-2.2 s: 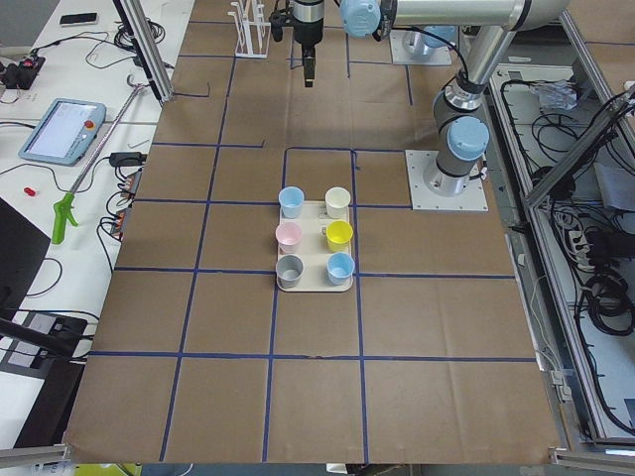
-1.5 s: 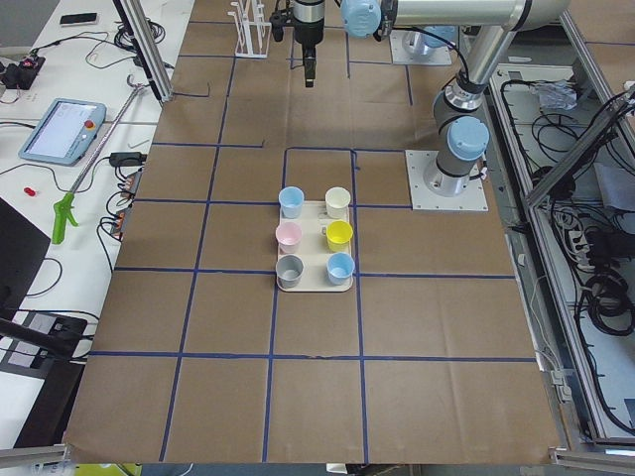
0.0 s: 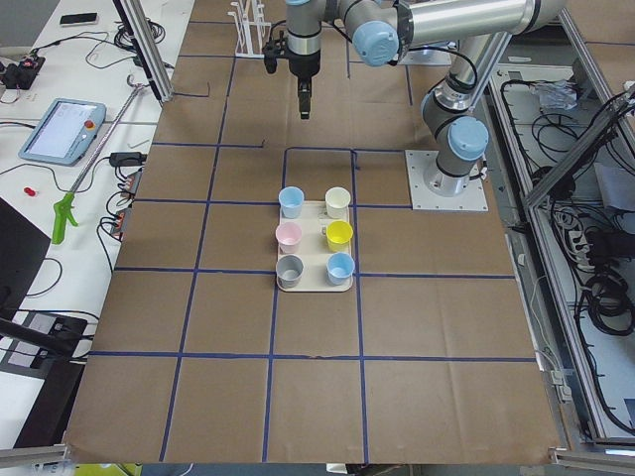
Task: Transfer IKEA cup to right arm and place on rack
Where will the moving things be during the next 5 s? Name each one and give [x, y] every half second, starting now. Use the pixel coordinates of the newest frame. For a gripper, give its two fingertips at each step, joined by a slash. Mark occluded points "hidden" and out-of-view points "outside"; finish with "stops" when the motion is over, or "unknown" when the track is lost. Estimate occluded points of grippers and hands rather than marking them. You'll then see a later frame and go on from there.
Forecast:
light blue cup: [291, 202] [291, 202] [291, 202] [291, 202] [291, 202] [291, 202] [287, 192] [278, 171] [269, 149] [260, 116] [250, 74]
robot's left gripper: [305, 119]/[305, 97] [303, 149]/[304, 126] [294, 176]/[295, 154] [294, 193]/[295, 171] [296, 201]/[297, 179] [295, 201]/[297, 181] [294, 195]/[295, 190] [295, 193]/[295, 192] [279, 156]/[279, 155] [264, 101]/[264, 100] [254, 48]/[254, 47]
robot's right gripper: outside outside outside outside outside outside outside outside outside outside outside/[284, 1]

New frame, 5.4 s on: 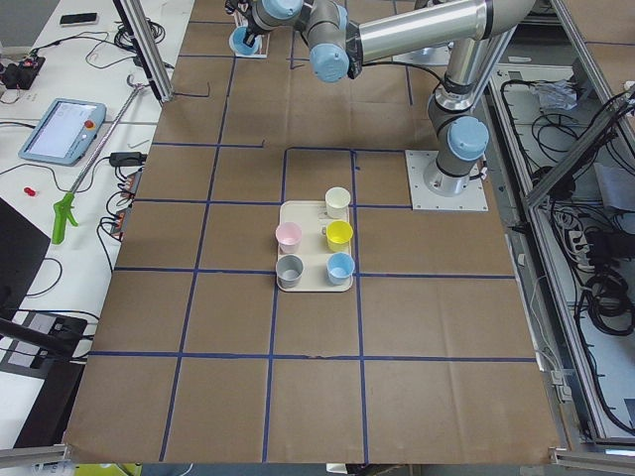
light blue cup: [243, 41] [258, 30] [270, 25] [278, 25] [287, 26] [288, 26] [288, 26] [288, 26] [287, 25] stops
robot's left gripper: [251, 27]/[251, 26] [264, 22]/[264, 21] [289, 18]/[289, 18] [297, 18]/[298, 17] [300, 19]/[300, 18] [299, 19]/[300, 19] [299, 19]/[300, 18] [299, 19]/[300, 18] [300, 18]/[300, 17] [296, 22]/[304, 10] [293, 31]/[307, 6]
robot's right gripper: outside/[293, 9] outside/[300, 17] outside/[306, 23] [291, 1]/[304, 25] [284, 4]/[298, 27] [282, 10]/[296, 32] [279, 16]/[294, 38] [277, 15]/[291, 36] stops

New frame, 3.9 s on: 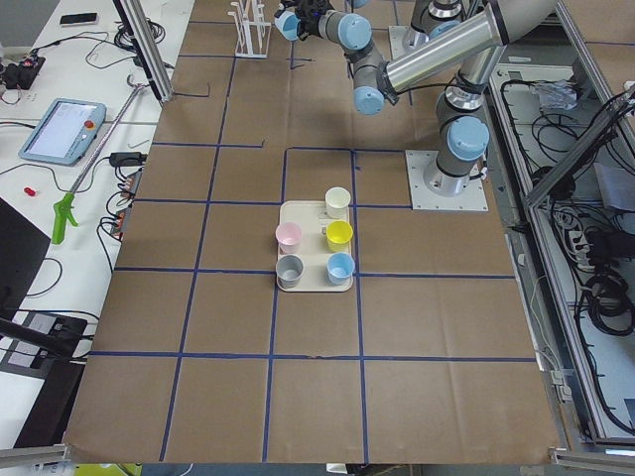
light blue cup: [287, 25] [285, 23] [284, 22] [277, 18] [265, 12] hidden hidden hidden [224, 0] [227, 3] [231, 8]
robot's left gripper: [300, 18]/[300, 17] [297, 21]/[303, 12] [293, 30]/[308, 5] [284, 44]/[296, 15] [282, 69]/[283, 38] [291, 87]/[285, 63] [299, 81]/[295, 61] stops
robot's right gripper: [277, 18]/[290, 36] [278, 20]/[288, 35] [277, 20]/[288, 35] [268, 16]/[277, 31] outside/[255, 5] outside outside outside outside outside [222, 7]/[226, 1]

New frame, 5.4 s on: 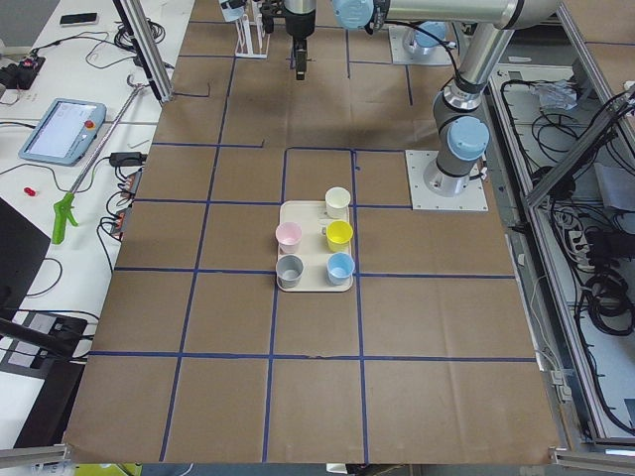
light blue cup: [232, 9] [234, 18] stops
robot's left gripper: [300, 80]/[299, 60] [300, 80]/[299, 60] [300, 80]/[299, 59] [302, 82]/[301, 61] [329, 123]/[328, 100] [353, 165]/[351, 141] [346, 189]/[344, 166] [339, 200]/[338, 177] [340, 205]/[340, 184] [339, 202]/[338, 192] [328, 193]/[328, 192]
robot's right gripper: [224, 7]/[228, 1] [224, 2]/outside outside outside outside outside outside stops

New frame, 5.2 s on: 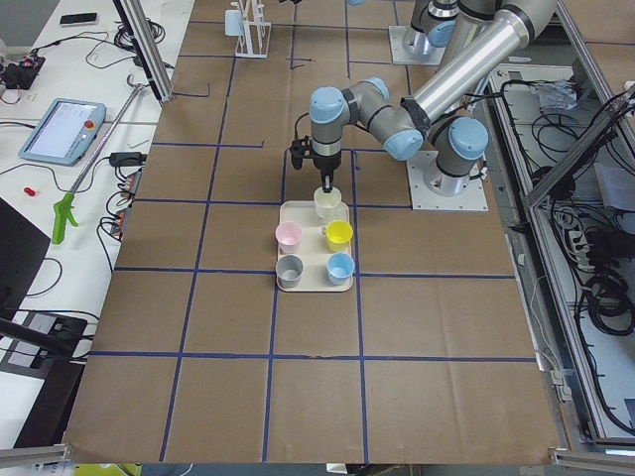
cream cup: [327, 202] [295, 148] [262, 95] [232, 44] [235, 31] [257, 25] [265, 24] stops
robot's left gripper: [316, 178]/[316, 177] [276, 115]/[277, 114] [253, 57]/[254, 56] [239, 35]/[239, 34] [246, 24]/[247, 24] [271, 19]/[271, 19] [278, 18]/[279, 18] stops
robot's right gripper: outside/[279, 1] outside outside outside outside/[280, 2] outside/[286, 13] [280, 14]/[293, 32] [279, 9]/[293, 31] [272, 8]/[286, 30] [263, 11]/[278, 33] [258, 12]/[274, 34]

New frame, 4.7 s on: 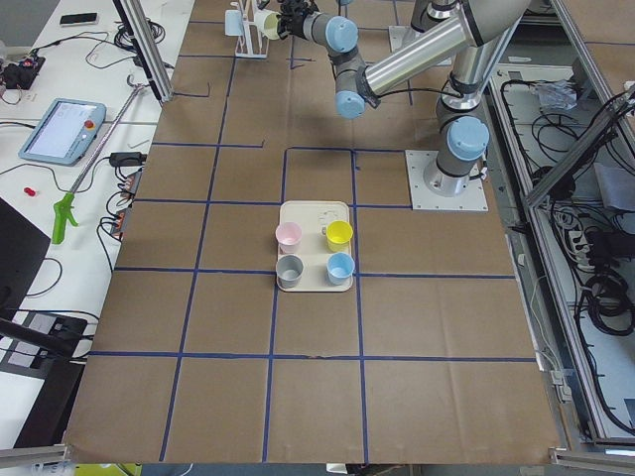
robot's left gripper: [279, 18]/[280, 17] [279, 18]/[280, 17] [279, 18]/[279, 17] [278, 17]/[279, 16] [275, 19]/[280, 14] [268, 31]/[285, 10] [267, 51]/[281, 26] [252, 78]/[257, 49] [278, 91]/[275, 66] [307, 94]/[302, 73] [303, 92]/[299, 72]
robot's right gripper: [261, 12]/[276, 33] [258, 13]/[273, 34] [258, 14]/[272, 33] [259, 15]/[270, 31] [259, 15]/[270, 30] [259, 14]/[270, 30] [253, 9]/[263, 25] outside outside outside outside

